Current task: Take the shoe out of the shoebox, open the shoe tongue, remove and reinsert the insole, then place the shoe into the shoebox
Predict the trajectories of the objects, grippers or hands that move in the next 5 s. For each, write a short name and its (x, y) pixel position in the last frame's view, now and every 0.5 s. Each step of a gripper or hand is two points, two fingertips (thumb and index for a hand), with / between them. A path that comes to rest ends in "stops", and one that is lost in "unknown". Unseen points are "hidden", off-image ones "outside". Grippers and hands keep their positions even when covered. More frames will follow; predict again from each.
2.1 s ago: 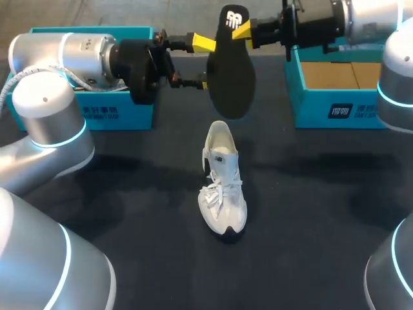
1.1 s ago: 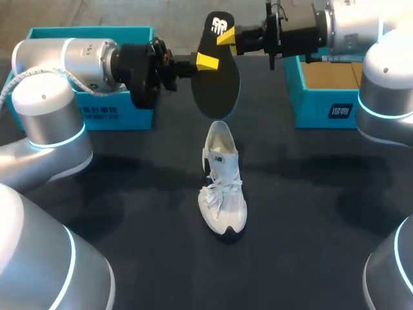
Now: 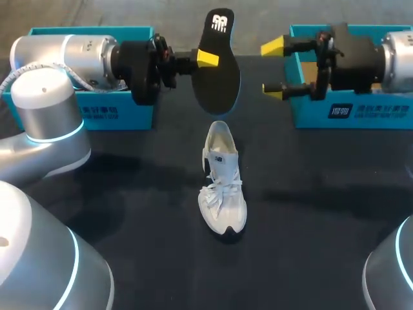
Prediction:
black and blue insole: (217, 65) (218, 64) (218, 63) (206, 67) (198, 62) (196, 56) (199, 57) (202, 63) (203, 72) (206, 89) (209, 96)
robot's left gripper: (218, 62)/(218, 64) (219, 61)/(220, 63) (220, 61)/(220, 63) (212, 64)/(212, 67) (198, 58)/(198, 61) (197, 56)/(196, 59) (201, 57)/(200, 59) (204, 60)/(203, 61) (203, 62)/(203, 60) (206, 74)/(206, 73) (212, 87)/(211, 85)
robot's right gripper: (262, 54)/(263, 87) (271, 59)/(271, 92) stops

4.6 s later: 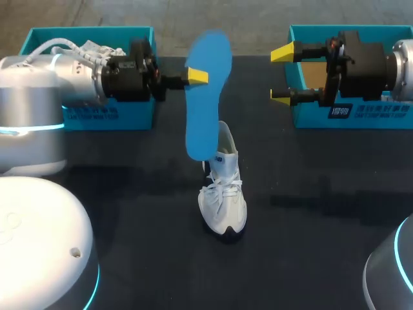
black and blue insole: (206, 92) (209, 97) (212, 101) stops
robot's right gripper: (271, 59)/(271, 92) (270, 60)/(271, 92) (256, 50)/(267, 84) (247, 35)/(269, 70) (230, 26)/(264, 57) (207, 27)/(250, 46) (187, 38)/(236, 48) (191, 49)/(240, 53) (192, 49)/(241, 52) (193, 49)/(242, 53) (197, 43)/(245, 50)

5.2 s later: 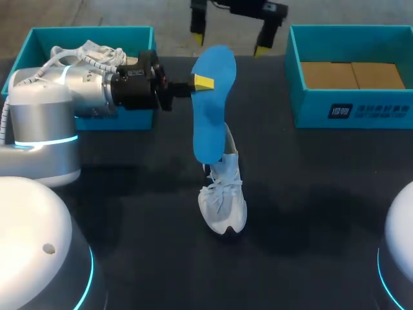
black and blue insole: (212, 101) (212, 101) (212, 101) (212, 101) (212, 101) (212, 101) (212, 101) (212, 101) (212, 101) (211, 93) (210, 82)
robot's left gripper: (214, 85)/(213, 84) (214, 85)/(213, 83) (214, 85)/(213, 83) (214, 85)/(213, 83) (214, 85)/(213, 83) (214, 85)/(213, 83) (214, 85)/(213, 83) (214, 85)/(213, 83) (214, 85)/(213, 83) (213, 79)/(212, 78) (210, 75)/(209, 75)
robot's right gripper: (204, 44)/(252, 54) (233, 50)/(279, 65) (256, 52)/(295, 75) (269, 53)/(297, 81) (278, 66)/(291, 97) (285, 73)/(283, 104) (285, 78)/(282, 108) stops

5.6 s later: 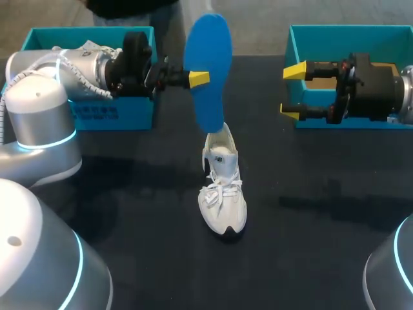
black and blue insole: (208, 70) (204, 67) (206, 73) (207, 79) (209, 85) (213, 86) (217, 88) (221, 90) (226, 90) (229, 90) (228, 93)
robot's left gripper: (209, 74)/(209, 75) (205, 73)/(205, 75) (207, 80)/(207, 83) (210, 83)/(210, 85) (210, 84)/(210, 86) (210, 85)/(210, 87) (212, 87)/(212, 88) (223, 88)/(223, 90) (229, 87)/(230, 89) (229, 89)/(230, 91) (227, 86)/(228, 94)
robot's right gripper: (283, 76)/(281, 106) (283, 76)/(281, 106) (284, 76)/(281, 106) (284, 76)/(281, 107) (283, 76)/(281, 107) (283, 76)/(281, 107) (274, 79)/(274, 109) (243, 71)/(246, 101) (234, 81)/(237, 101) (233, 93)/(234, 96) (232, 95)/(232, 97)

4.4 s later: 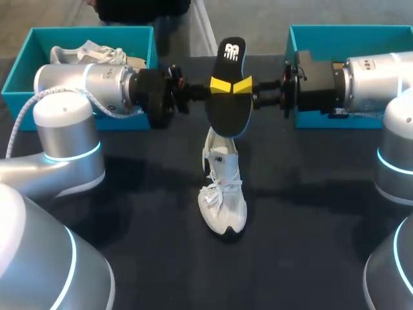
black and blue insole: (230, 90) (228, 92) (230, 94) (232, 91) (232, 84) (232, 79) (232, 79) (236, 76) (242, 70) (235, 66) (228, 70)
robot's left gripper: (230, 89)/(230, 90) (227, 88)/(228, 93) (212, 75)/(215, 100) (187, 75)/(186, 98) (177, 66)/(173, 88) (177, 65)/(170, 87) (177, 64)/(170, 86) (179, 71)/(170, 92) (177, 77)/(163, 94) (171, 85)/(157, 101) (171, 90)/(156, 105)
robot's right gripper: (233, 90)/(234, 98) (232, 95)/(233, 97) (235, 95)/(235, 97) (238, 92)/(238, 93) (239, 91)/(239, 91) (237, 85)/(237, 85) (237, 85)/(237, 85) (238, 84)/(239, 85) (248, 82)/(248, 82) (242, 76)/(242, 76) (233, 81)/(233, 81)

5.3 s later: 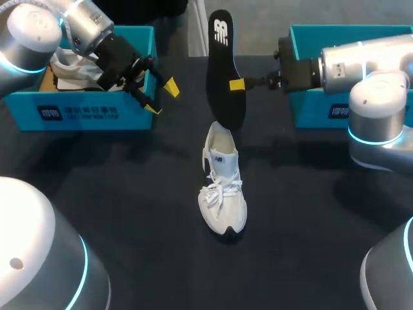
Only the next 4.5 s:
black and blue insole: (225, 73) (224, 75) (225, 76) (222, 85) (220, 92) (219, 96) stops
hand on the left: outside outside (91, 9)/(85, 6) (91, 11)/(85, 8) (92, 12)/(85, 8) (91, 13)/(84, 8) (128, 21)/(125, 21) (166, 29)/(167, 34) (203, 37)/(208, 47) (204, 41)/(208, 50)
robot's left gripper: (176, 94)/(160, 110) (181, 99)/(164, 115) (184, 102)/(167, 119) (184, 108)/(167, 124) (186, 113)/(169, 129) (186, 117)/(169, 133) (189, 115)/(173, 133) (192, 112)/(177, 130) (199, 108)/(184, 126) (199, 107)/(184, 125)
robot's right gripper: (230, 85)/(231, 85) (229, 88)/(229, 87) (230, 91)/(230, 91) (226, 99)/(227, 99) (225, 106)/(225, 105) (223, 109)/(224, 109) stops

